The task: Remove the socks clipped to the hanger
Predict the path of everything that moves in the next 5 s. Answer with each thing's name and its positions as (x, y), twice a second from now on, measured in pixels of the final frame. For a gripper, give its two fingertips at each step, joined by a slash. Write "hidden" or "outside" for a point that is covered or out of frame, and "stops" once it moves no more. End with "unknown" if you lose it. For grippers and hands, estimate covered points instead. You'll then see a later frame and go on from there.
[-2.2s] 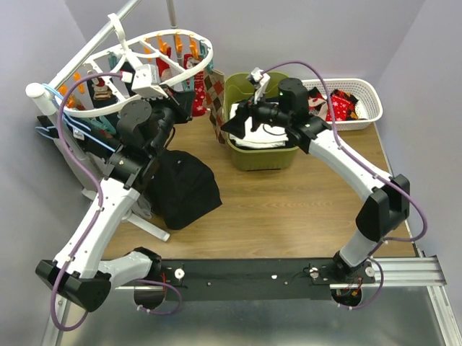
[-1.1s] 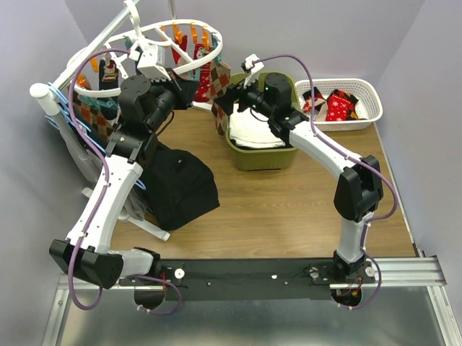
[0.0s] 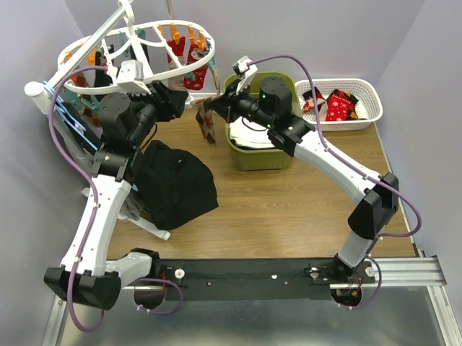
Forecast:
white round clip hanger: (136, 56) (141, 58) (131, 59) (136, 59) (132, 58) (134, 58) (136, 59) (136, 61) (123, 58) (125, 57) (129, 59)
brown argyle sock: (208, 112) (217, 117) (217, 126) (217, 133) (222, 133) (224, 133) (244, 131) (303, 88) (328, 97) (327, 106) (328, 107)
red snowflake sock: (196, 68) (209, 85) (212, 85) (215, 90) (214, 96) (219, 88) (218, 90) (215, 99) (205, 101) (206, 110) (209, 107)
red and beige sock: (176, 61) (193, 65) (183, 68) (197, 66) (193, 66) (202, 66) (202, 68) (201, 74) (191, 78) (196, 82) (199, 82)
navy Santa sock: (140, 59) (174, 75) (150, 58) (163, 61) (156, 62) (165, 66) (166, 66) (171, 66) (165, 66) (175, 70) (180, 72)
second navy Santa sock: (105, 74) (130, 74) (117, 72) (141, 76) (123, 75) (141, 78) (136, 76) (141, 71) (133, 66) (148, 64) (147, 66)
second brown argyle sock: (85, 101) (101, 87) (91, 95) (119, 94) (102, 88) (114, 90) (113, 86) (115, 82) (99, 66) (111, 63) (114, 66)
robot's left gripper: (171, 92)/(185, 91) (184, 110)/(197, 113) (202, 92)/(217, 89) (204, 87)/(220, 78) (202, 82)/(219, 72) (209, 77)/(209, 77) (211, 78)/(212, 78) (205, 83)/(207, 83) (186, 99)/(187, 99) (182, 105)/(183, 105) (181, 106)/(183, 106)
robot's right gripper: (210, 102)/(210, 102) (216, 115)/(216, 115) (217, 122)/(217, 122) (217, 125)/(217, 125) (219, 128)/(219, 128) (221, 127)/(221, 127) (238, 127)/(238, 127) (314, 71)/(314, 71) (340, 83)/(340, 83) (327, 92)/(343, 98) (293, 76)/(315, 77)

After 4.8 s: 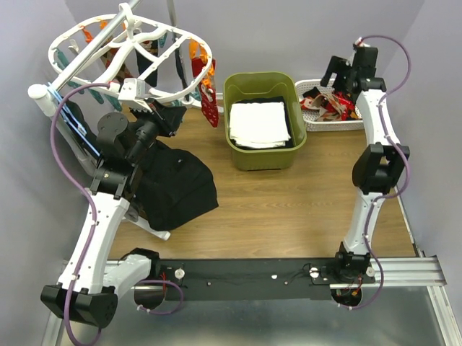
white round clip hanger: (130, 58) (127, 63) (129, 65) (128, 66) (132, 67) (128, 68) (128, 68) (127, 67) (121, 66) stops
red snowflake sock: (209, 101) (209, 119) (209, 105) (208, 117) (207, 118) (214, 121) (220, 127) (221, 131) (222, 131) (222, 131) (221, 137)
red and beige sock: (199, 79) (198, 89) (201, 84) (197, 88) (201, 83) (199, 83) (199, 85) stops
navy Santa sock: (181, 71) (178, 76) (180, 72) (175, 75) (180, 80) (177, 84) (178, 84) hidden hidden hidden hidden
second navy Santa sock: (147, 63) (148, 71) (149, 71) (146, 74) (149, 78) (144, 79) (149, 76) (149, 74) (148, 71) (150, 66) (150, 62)
second brown argyle sock: (115, 63) (112, 71) (114, 71) (110, 72) (114, 78) (111, 81) (115, 81) (124, 86) (119, 78) (124, 75) (127, 70)
robot's left gripper: (182, 106)/(183, 106) (182, 107)/(183, 107) (182, 107)/(183, 107) (182, 109)/(183, 109) (178, 114)/(190, 116) (192, 125)/(200, 130) (221, 92)/(232, 92) (200, 96)/(215, 90) (200, 95)/(215, 88) (196, 97)/(210, 89) (195, 93)/(200, 90)
robot's right gripper: (321, 83)/(342, 89) (233, 119)/(249, 107) (209, 134)/(223, 120) (211, 122)/(214, 120) (210, 113)/(210, 113) (221, 119)/(221, 119) (222, 125)/(222, 125) (223, 126)/(223, 126) (225, 128)/(225, 128) stops

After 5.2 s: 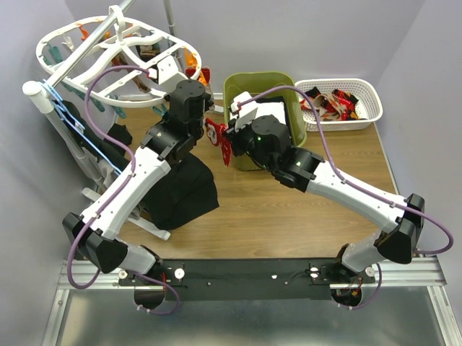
white round clip hanger: (118, 62) (133, 63) (141, 65) (137, 65) (141, 63) (143, 62) (144, 63) (144, 61) (140, 61) (132, 64) (135, 63)
red snowflake sock: (220, 139) (246, 117) (301, 85) (332, 86) (335, 101) stops
red and beige sock: (201, 86) (213, 95) (212, 103) (204, 108) (213, 106) (213, 108) (211, 106) (214, 105) (216, 105) (221, 103) (222, 105)
second navy Santa sock: (149, 61) (168, 66) (184, 72) (184, 73) (190, 67) (182, 70) (187, 69) (186, 69) (178, 74) (168, 84) (176, 75)
second brown argyle sock: (128, 68) (142, 69) (154, 65) (156, 64) (165, 61) (158, 63) (166, 63) (161, 65) (156, 68) (137, 77) (152, 71)
robot's left gripper: (196, 90)/(198, 88) (200, 93)/(203, 93) (186, 93)/(188, 94) (185, 106)/(188, 107) (186, 107)/(188, 108) (187, 106)/(189, 106) (187, 105)/(190, 105) (188, 105)/(191, 105) (187, 111)/(200, 116) (191, 120)/(201, 134) (217, 90)/(226, 98)
robot's right gripper: (225, 131)/(225, 131) (243, 116)/(243, 116) (312, 73)/(312, 73) (338, 79)/(347, 81) (310, 88)/(332, 91) (237, 109)/(254, 97) (215, 118)/(227, 104) (214, 113)/(214, 113) (216, 109)/(216, 109) (220, 114)/(220, 114) (221, 114)/(221, 114)

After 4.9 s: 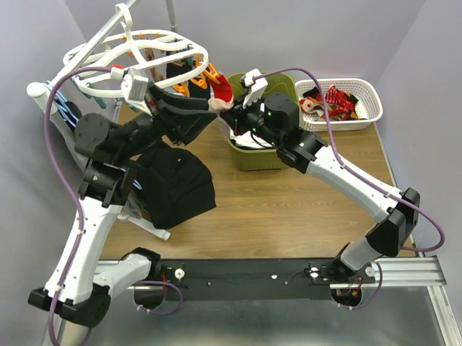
white round clip hanger: (136, 63) (132, 63) (132, 63) (133, 62) (132, 60) (132, 60) (134, 61) (134, 59) (121, 53) (125, 53) (129, 52)
red and beige sock: (222, 103) (223, 110) (221, 116) (217, 120) (217, 122) (219, 123) (221, 124) (220, 124) (214, 122) (221, 125) (258, 130)
second brown argyle sock: (154, 72) (149, 69) (165, 66) (178, 60) (177, 58) (178, 58) (181, 59) (178, 58) (173, 59) (173, 61) (173, 65)
robot's left gripper: (207, 100)/(215, 110) (218, 87)/(229, 87) (199, 92)/(212, 85) (201, 95)/(214, 85) (193, 96)/(206, 85) (197, 91)/(199, 90) (198, 88)/(200, 87) (199, 91)/(202, 90) (184, 93)/(196, 83) (191, 87)/(191, 87) (195, 81)/(196, 81)
robot's right gripper: (221, 113)/(221, 113) (222, 118)/(222, 118) (224, 125)/(224, 125) (224, 129)/(224, 129) (226, 132)/(226, 132) (228, 133)/(228, 133) (234, 137)/(234, 137) (239, 137)/(239, 137) (232, 133)/(232, 133) (239, 136)/(239, 136) (250, 132)/(250, 132)

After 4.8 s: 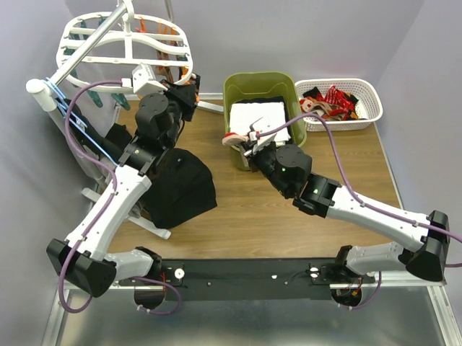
white round clip hanger: (124, 53) (138, 52) (141, 52) (138, 53) (137, 53) (138, 54) (135, 54) (131, 53) (131, 54) (127, 55) (126, 56)
red and beige sock: (237, 144) (298, 103) (341, 99) hidden (349, 105) stops
navy Santa sock: (193, 86) (209, 97) (206, 94) (208, 98) (210, 102) (208, 104) (205, 106) (201, 107) (197, 110) (186, 122) (193, 133)
second brown argyle sock: (167, 61) (183, 73) (184, 79) (189, 85) (192, 85) (189, 85) (187, 84) (185, 82) (188, 79) (199, 80) (211, 83)
robot's left gripper: (191, 86)/(192, 85) (203, 76)/(204, 76) (200, 78)/(201, 78) (197, 83)/(198, 83) (195, 85)/(196, 85) (195, 86)/(196, 86) (194, 88)/(195, 88) (190, 103)/(201, 105) (190, 121)/(199, 128) (192, 112)/(198, 119) (185, 92)/(198, 87)
robot's right gripper: (243, 140)/(243, 140) (296, 88)/(296, 88) (339, 85)/(351, 88) (304, 89)/(326, 91) (227, 119)/(243, 106) (209, 116)/(221, 104) (210, 96)/(210, 96) (205, 96)/(205, 96) (197, 97)/(197, 97) (185, 110)/(185, 110) (191, 119)/(191, 119)

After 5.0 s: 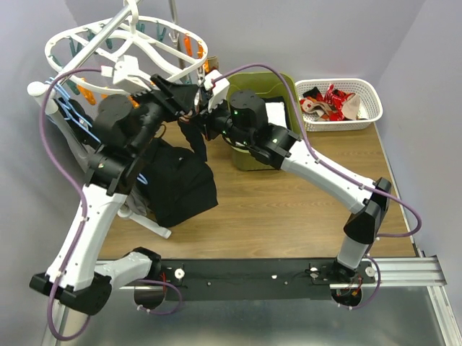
white round clip hanger: (126, 55) (127, 56) (128, 57) (130, 58) (132, 61) (134, 63) (138, 63) (140, 62) (137, 59) stops
navy Santa sock: (193, 133) (196, 133) (196, 134) (194, 136) (194, 138) (193, 139) (193, 144) (220, 143) (291, 108) (337, 96) (341, 107)
second navy Santa sock: (203, 88) (203, 87) (203, 90) (203, 94) (206, 96) (208, 97) (208, 97) (209, 98) stops
second brown argyle sock: (212, 83) (210, 81) (211, 81) (213, 83) (215, 85) (216, 86) (219, 84) (222, 82) (217, 86) (214, 89) (215, 90)
robot's left gripper: (183, 88)/(195, 84) (174, 100)/(190, 90) (174, 98)/(190, 87) (159, 102)/(174, 90) (173, 96)/(187, 87) (179, 89)/(191, 84) (181, 85)/(185, 82) (180, 83)/(183, 81) (182, 87)/(186, 86) (180, 87)/(184, 87) (180, 90)/(184, 90)
robot's right gripper: (190, 119)/(190, 119) (196, 119)/(196, 119) (197, 123)/(197, 123) (192, 123)/(192, 123) (193, 125)/(193, 125) (194, 131)/(194, 131) (194, 135)/(194, 135) (199, 146)/(199, 146) (285, 72)/(285, 72) (339, 80)/(343, 81) (318, 92)/(340, 96)

